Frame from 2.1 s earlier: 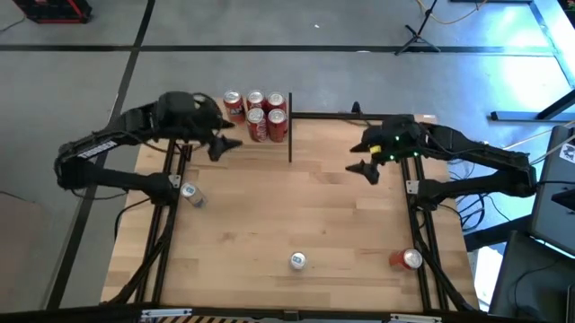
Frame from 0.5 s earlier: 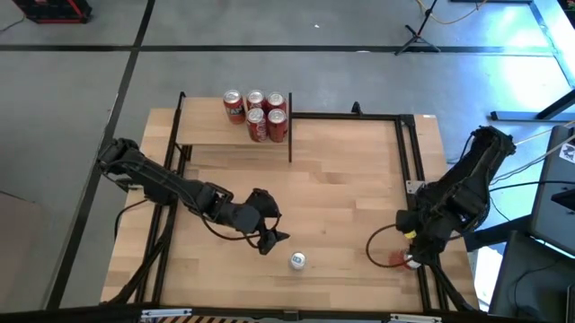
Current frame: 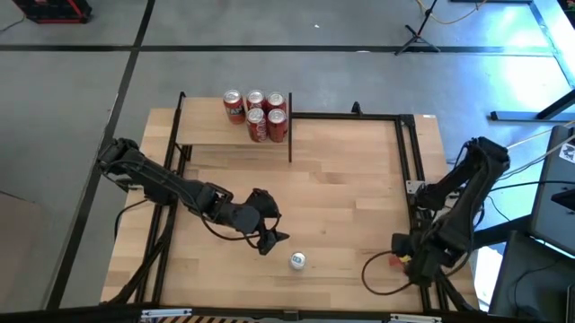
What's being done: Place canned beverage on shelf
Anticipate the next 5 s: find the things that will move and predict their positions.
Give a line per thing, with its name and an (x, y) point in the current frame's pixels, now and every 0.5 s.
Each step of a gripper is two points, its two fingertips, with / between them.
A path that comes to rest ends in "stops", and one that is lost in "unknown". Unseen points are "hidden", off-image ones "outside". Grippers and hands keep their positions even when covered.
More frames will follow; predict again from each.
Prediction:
red soda can: (405, 259) hidden hidden hidden (343, 226) (339, 229) stops
robot's left gripper: (282, 217)/(289, 236) (282, 217)/(289, 236) (282, 217)/(289, 236) (281, 220)/(287, 239) (281, 221)/(287, 240) (281, 220)/(287, 239) (282, 219)/(287, 239) (284, 215)/(290, 234) (297, 200)/(306, 216) (314, 198)/(326, 213) (319, 204)/(330, 219)
robot's right gripper: (411, 268)/(413, 247) (410, 265)/(413, 244) (407, 260)/(408, 243) (374, 234)/(372, 217) (354, 226)/(347, 212) (349, 232)/(342, 217) (348, 236)/(337, 215) (360, 228)/(355, 205) (366, 239)/(368, 216) (354, 238)/(360, 218) (345, 232)/(352, 213)

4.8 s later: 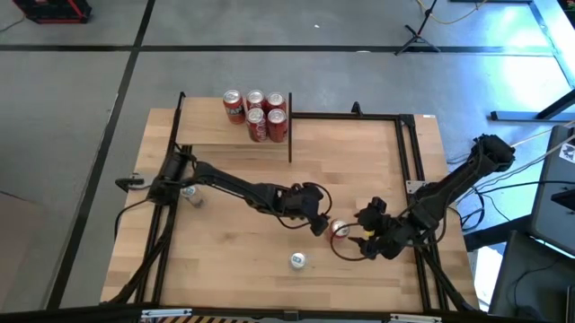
red soda can: (337, 231) (337, 231) (336, 233) (335, 235) (335, 235) (335, 235) (335, 235) (335, 232) (316, 220) (291, 206) (256, 170)
robot's left gripper: (318, 201)/(330, 216) (318, 210)/(329, 226) (315, 227)/(323, 244) (322, 215)/(329, 233) (337, 213)/(340, 234) (338, 219)/(339, 241) (339, 224)/(340, 245) (338, 223)/(341, 237) (327, 211)/(331, 226) (294, 196)/(298, 212) (251, 164)/(257, 180)
robot's right gripper: (348, 238)/(354, 218) (344, 231)/(350, 211) (346, 224)/(352, 204) (355, 235)/(359, 215) (369, 241)/(370, 222) (371, 240)/(373, 220) (371, 239)/(373, 220) (372, 239)/(373, 219) (372, 239)/(374, 219) (372, 238)/(374, 219) (365, 229)/(369, 211)

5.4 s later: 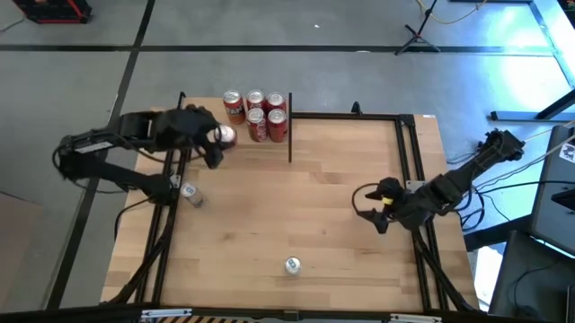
red soda can: (226, 138) (230, 132) (234, 126) stops
robot's left gripper: (224, 127)/(232, 141) (231, 117)/(239, 128) (233, 114)/(240, 126) (231, 112)/(241, 126) (224, 97)/(235, 113) (214, 112)/(222, 128) (222, 150)/(228, 166) (258, 186)/(262, 207) (272, 213)/(275, 236) (287, 240)/(286, 265) (297, 253)/(293, 278)
robot's right gripper: (357, 213)/(365, 198) (353, 203)/(363, 190) (352, 201)/(362, 189) (351, 201)/(361, 190) (351, 202)/(361, 190) (349, 198)/(359, 187) (350, 201)/(359, 188) (348, 212)/(354, 195) (336, 233)/(338, 214) (323, 258)/(325, 239) (321, 261)/(326, 244)

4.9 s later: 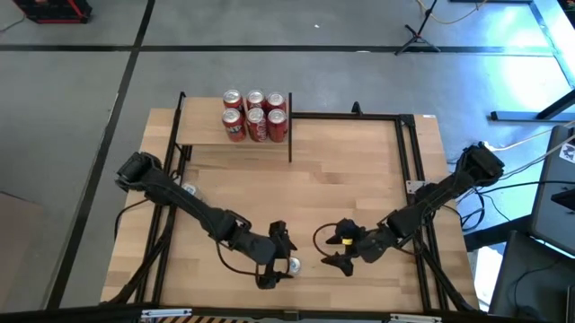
slim silver can: (293, 266) (293, 266) (292, 263) (287, 257) (262, 232) (239, 196) (224, 161) (206, 133) (207, 116) (209, 106) (211, 106)
robot's left gripper: (297, 251)/(293, 276) (297, 251)/(294, 275) (297, 255)/(296, 269) (293, 253)/(292, 266) (266, 226)/(265, 239) (240, 190)/(243, 202) (219, 149)/(226, 156) (202, 124)/(211, 130) (200, 105)/(209, 111) (211, 98)/(218, 103) (210, 98)/(219, 105)
robot's right gripper: (321, 261)/(326, 244) (321, 260)/(326, 245) (321, 260)/(326, 244) (321, 260)/(326, 244) (320, 257)/(325, 242) (323, 221)/(326, 204) (343, 184)/(342, 167) (344, 162)/(346, 147) (345, 154)/(349, 140) stops

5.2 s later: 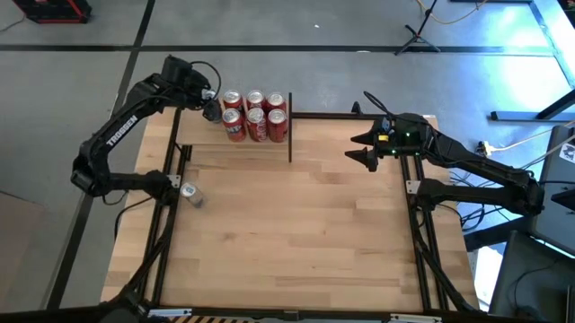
slim silver can: (193, 195) (193, 195) (193, 195) (193, 195) (193, 195) (193, 195) (193, 195) (193, 195) (193, 195) (198, 188) (210, 170)
robot's left gripper: (209, 97)/(220, 105) (202, 82)/(215, 90) (195, 126)/(207, 133) (189, 169)/(203, 174) (181, 183)/(195, 189) (180, 183)/(195, 189) (184, 179)/(198, 185) (183, 185)/(197, 192) (185, 189)/(198, 196) (191, 184)/(200, 189) (199, 161)/(207, 166)

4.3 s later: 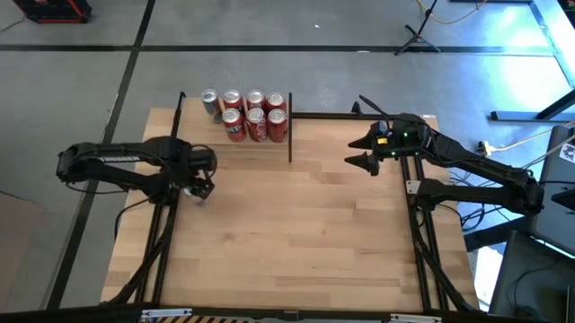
slim silver can: (193, 195) (205, 177) (212, 157) (210, 140) (207, 131) (207, 128) (207, 128) (208, 126) (213, 123) stops
robot's left gripper: (191, 188)/(200, 194) (193, 172)/(202, 176) (202, 153)/(210, 158) (199, 135)/(208, 140) (194, 123)/(204, 128) (201, 121)/(210, 126) (198, 119)/(212, 126) (199, 117)/(210, 123) (204, 112)/(214, 118) stops

